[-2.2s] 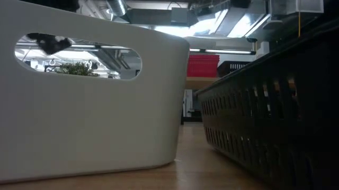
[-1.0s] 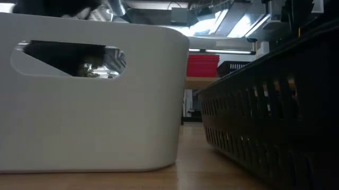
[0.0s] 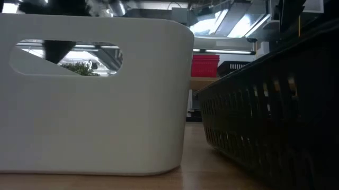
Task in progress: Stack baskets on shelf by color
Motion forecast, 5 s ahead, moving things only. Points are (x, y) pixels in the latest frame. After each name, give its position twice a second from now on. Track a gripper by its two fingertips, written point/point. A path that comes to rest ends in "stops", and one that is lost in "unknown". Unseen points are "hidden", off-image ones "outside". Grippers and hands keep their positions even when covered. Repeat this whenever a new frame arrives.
white plastic bin with handle slots: (89, 96) (121, 99) (152, 103) (177, 106) stops
black slotted basket: (286, 116) (298, 118) (309, 119) (319, 120) stops
left gripper: (51, 65)/(56, 65) (55, 72)/(59, 72) (58, 79)/(62, 78) (54, 84)/(58, 84) (36, 92)/(41, 91) (43, 87)/(47, 86) (44, 87)/(48, 86) (44, 87)/(48, 86) (47, 86)/(51, 85) (53, 84)/(57, 83) (59, 82)/(63, 81)
right gripper: (280, 34)/(283, 32) (258, 49)/(262, 48) (237, 65)/(241, 64) (204, 77)/(208, 76) (191, 98)/(198, 98) (192, 101)/(199, 101) (199, 108)/(206, 108) (199, 104)/(205, 104) (197, 82)/(203, 82) (213, 63)/(218, 63) (229, 44)/(233, 44)

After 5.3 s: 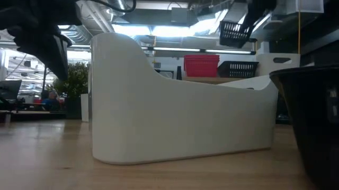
black slotted basket: (319, 120) (319, 120) (319, 120) (319, 120) (319, 120) (319, 120) (319, 120) (319, 120) (313, 88) (310, 115) (302, 120)
black slotted basket: (236, 35) (236, 46) (237, 57) (237, 64) (238, 69) stops
left gripper: (63, 81)/(67, 80) (74, 80)/(78, 78) (85, 79)/(90, 77) (92, 78)/(96, 77) (92, 78)/(96, 77) (92, 78)/(96, 77) (95, 79)/(100, 77) (99, 79)/(103, 78) stops
right gripper: (238, 33)/(242, 33) (241, 43)/(244, 42) (243, 53)/(246, 52) (244, 58)/(248, 58) (239, 52)/(243, 51) (251, 41)/(264, 42) (257, 54)/(274, 55) (264, 66)/(283, 69) (287, 74)/(301, 74) (282, 103)/(292, 103) (260, 87)/(268, 86)

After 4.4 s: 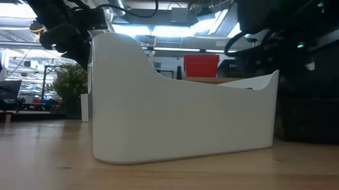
black slotted basket: (313, 113) (302, 120) (302, 120) (302, 120) (302, 120) (278, 73) (246, 22) (236, 30) (234, 51) (237, 60) (236, 59)
left gripper: (99, 79)/(103, 78) (99, 79)/(103, 78) (96, 84)/(100, 83) (94, 90)/(98, 88) stops
right gripper: (289, 108)/(299, 108) (256, 84)/(263, 83) (273, 95)/(288, 94) (291, 106)/(312, 104) (305, 121)/(319, 120) (287, 85)/(293, 84) (254, 36)/(258, 36) (241, 38)/(244, 38) (237, 57)/(241, 57) (245, 65)/(249, 65) (242, 63)/(245, 63)

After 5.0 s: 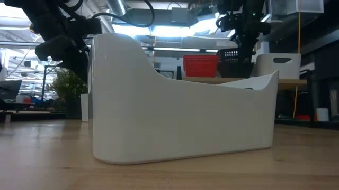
white plastic bin with handle slots: (178, 107) (178, 107) (178, 107) (178, 107) (178, 107) (178, 107) (178, 107) (178, 107) (178, 107) (178, 107) (190, 96)
black slotted basket: (236, 59) (237, 60) (237, 60) (237, 60) (237, 62) (236, 67) stops
left gripper: (94, 91)/(98, 89) (94, 91)/(98, 89) (94, 91)/(98, 89) (94, 91)/(98, 89) (94, 91)/(98, 89) (94, 90)/(99, 89) (99, 87)/(104, 85) (102, 87)/(111, 85) (94, 94)/(103, 92) (106, 72)/(114, 71) (105, 36)/(110, 35)
right gripper: (242, 63)/(245, 63) (239, 58)/(245, 58) (236, 49)/(239, 48) (234, 56)/(238, 55) (236, 57)/(240, 57) (238, 57)/(242, 56) (246, 49)/(250, 49) (250, 61)/(254, 60) (264, 57)/(269, 57) (266, 39)/(279, 41) (260, 66)/(271, 67)

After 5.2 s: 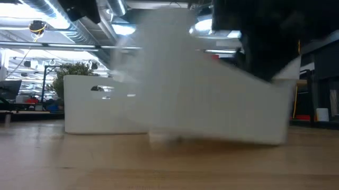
white plastic bin with handle slots: (199, 89) (249, 105) (252, 105) (263, 108) (257, 109) (252, 109) (252, 109) (258, 75) (265, 41) (271, 6) (268, 2)
left gripper: (96, 23)/(100, 22) (100, 25)/(105, 23) (95, 31)/(99, 29) (97, 33)/(101, 31) (97, 34)/(102, 32) (98, 34)/(102, 32) stops
right gripper: (260, 90)/(267, 89) (275, 61)/(283, 60) (244, 29)/(250, 28) (288, 82)/(296, 81) (287, 53)/(294, 51) (287, 35)/(292, 34) (289, 64)/(293, 63) outside outside outside outside

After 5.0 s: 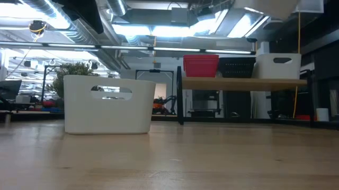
white plastic bin with handle slots: (268, 2) (281, 26) (273, 42) (272, 52) (275, 59) stops
white plastic bin with handle slots: (109, 105) (109, 105) (109, 105) (109, 105) (109, 105) (109, 105) (109, 105) (216, 108) (237, 109) (245, 79) (255, 41)
left gripper: (100, 34)/(104, 32) (102, 34)/(106, 32) (102, 34)/(106, 32) (102, 34)/(106, 32) (102, 34)/(106, 32) (83, 43)/(87, 42) (60, 99)/(67, 98) (112, 85)/(117, 84) (98, 57)/(102, 56) (89, 65)/(93, 63) (86, 83)/(89, 81)
right gripper: outside (266, 28)/(269, 27) (260, 41)/(263, 41) (260, 49)/(263, 49) (260, 49)/(265, 47) (264, 18)/(281, 20) outside (281, 9)/(296, 12) (257, 63)/(265, 64) outside outside

